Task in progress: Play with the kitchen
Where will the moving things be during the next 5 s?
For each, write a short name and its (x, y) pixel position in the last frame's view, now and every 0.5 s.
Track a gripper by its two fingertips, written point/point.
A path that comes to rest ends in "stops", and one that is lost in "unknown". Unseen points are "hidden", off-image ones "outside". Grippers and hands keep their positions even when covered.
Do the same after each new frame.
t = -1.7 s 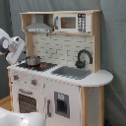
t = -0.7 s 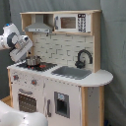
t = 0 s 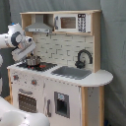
gripper: (33, 56)/(25, 62) (33, 58)/(25, 63) (34, 61)/(25, 65) (31, 55)/(23, 60) (26, 49)/(19, 55) (25, 47)/(19, 54) (21, 45)/(16, 53) (16, 46)/(11, 54) (9, 49)/(6, 57) (3, 53)/(0, 61) outside

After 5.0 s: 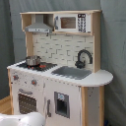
gripper: outside outside outside outside outside outside outside outside outside/(1, 83) (0, 77)/(5, 84) (2, 78)/(8, 84)

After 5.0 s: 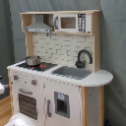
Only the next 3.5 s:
gripper: (2, 78)/(8, 84) (4, 79)/(11, 85) (6, 80)/(14, 85) (7, 82)/(15, 85) (10, 82)/(18, 84) (15, 81)/(24, 83) (18, 82)/(27, 84) (27, 81)/(35, 83)

